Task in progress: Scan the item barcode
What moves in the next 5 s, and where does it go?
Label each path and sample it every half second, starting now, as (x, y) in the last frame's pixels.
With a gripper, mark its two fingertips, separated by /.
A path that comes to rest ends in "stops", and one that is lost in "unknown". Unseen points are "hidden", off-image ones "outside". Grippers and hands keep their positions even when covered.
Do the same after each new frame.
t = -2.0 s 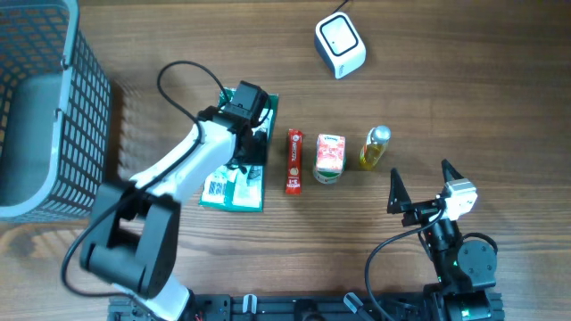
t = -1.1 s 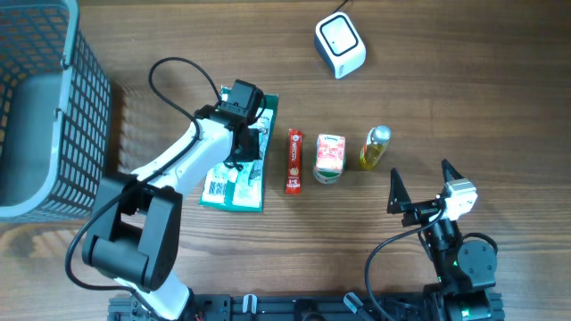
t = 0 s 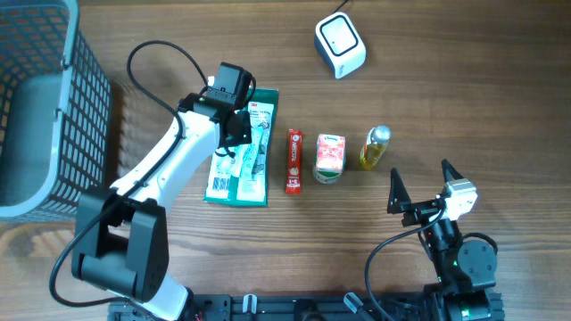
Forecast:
robot's left gripper: (231, 133)/(231, 133) (226, 143)/(226, 143) (199, 115)/(223, 110) (182, 120)/(225, 108) stops
robot's right gripper: (394, 170)/(441, 161) (394, 170)/(441, 162) (394, 170)/(441, 162) (394, 170)/(441, 162) (393, 170)/(437, 162) (411, 170)/(460, 161) (396, 100)/(444, 106) (363, 127)/(403, 136) (350, 133)/(392, 142) (348, 135)/(390, 144) (357, 136)/(393, 145)

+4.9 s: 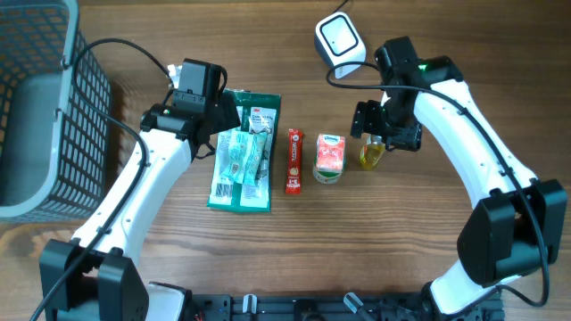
yellow bottle with silver cap: (375, 147) (375, 147) (375, 147) (353, 133) (327, 133) (302, 146) (289, 157) (289, 164) stops
robot's left gripper: (183, 120)/(226, 108) (183, 120)/(226, 108) (183, 120)/(226, 108) (183, 120)/(226, 108) (184, 112)/(227, 99) (136, 115)/(174, 91) stops
robot's right gripper: (357, 135)/(394, 145) (359, 140)/(392, 149) (368, 141)/(384, 146) (388, 113)/(403, 118) (335, 128)/(346, 128) (313, 140)/(324, 139) (298, 153)/(309, 151) (308, 156)/(313, 153) (309, 159)/(313, 156) (308, 157)/(313, 153) (307, 154)/(312, 150)

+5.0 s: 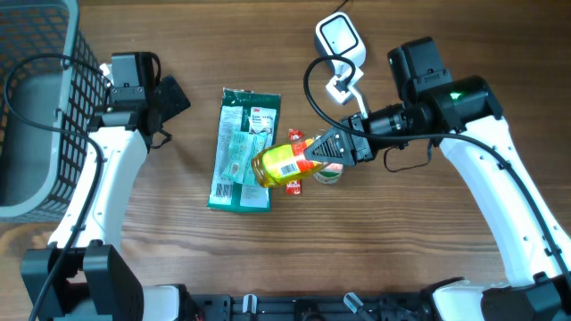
yellow bottle with silver cap: (289, 162) (290, 150) (314, 129) (326, 101) (359, 45) (372, 10) (354, 18) (346, 27) (352, 27) hidden (460, 144)
robot's right gripper: (307, 154)/(312, 150) (307, 145)/(314, 142) (322, 123)/(335, 124) (332, 94)/(346, 97) (369, 57)/(386, 58) (351, 11)/(369, 3) (339, 30)/(350, 21) (330, 36)/(340, 27) (369, 17)/(386, 9) (464, 106)/(482, 113) (458, 137)/(473, 144)

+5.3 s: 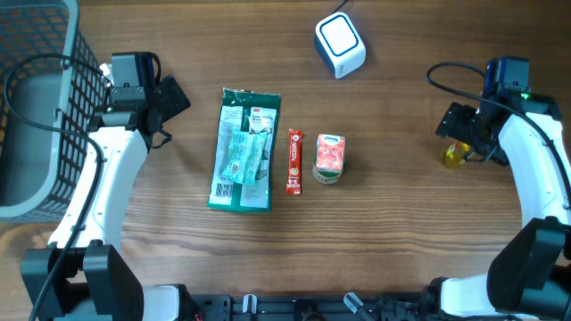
pink tissue pack: (330, 152) (330, 152) (330, 152) (330, 152) (330, 152) (330, 152) (330, 152) (330, 152) (330, 152) (326, 155) (320, 158)
robot's right gripper: (447, 131)/(489, 151) (450, 90)/(495, 110) (348, 137)/(367, 140) (338, 149)/(349, 151) (332, 150)/(344, 153) (332, 153)/(344, 156) (320, 150)/(355, 159) (329, 153)/(347, 158) (334, 152)/(345, 155) (336, 155)/(340, 156) (326, 143)/(326, 144)

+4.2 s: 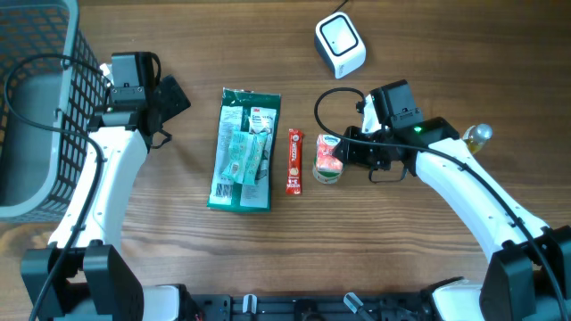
pink tissue pack: (330, 152) (324, 156) (317, 159) (313, 165) (314, 178) (314, 179) (314, 183) stops
robot's right gripper: (335, 152)/(344, 155) (334, 156)/(335, 156) (320, 152)/(320, 152) (325, 162)/(325, 162) (327, 174)/(327, 174) (327, 174)/(327, 174) (328, 179)/(328, 179) stops

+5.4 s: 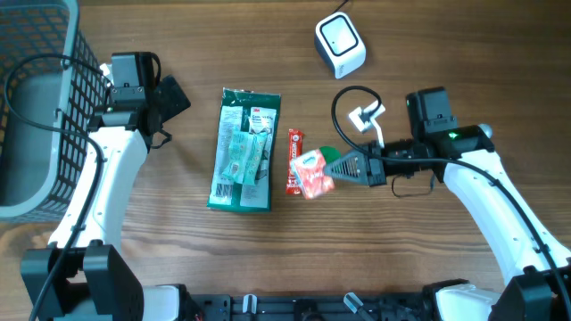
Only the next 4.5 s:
pink tissue pack: (312, 174) hidden hidden hidden (382, 84) (391, 129) (399, 151) (408, 151) stops
robot's right gripper: (326, 171)/(326, 171) (360, 77)/(361, 77) (352, 30)/(352, 30) (355, 36)/(355, 36) (371, 50)/(371, 49) (403, 133)/(403, 133) (404, 140)/(404, 140) (388, 138)/(400, 138) (352, 142)/(370, 145) (372, 160)/(390, 163)

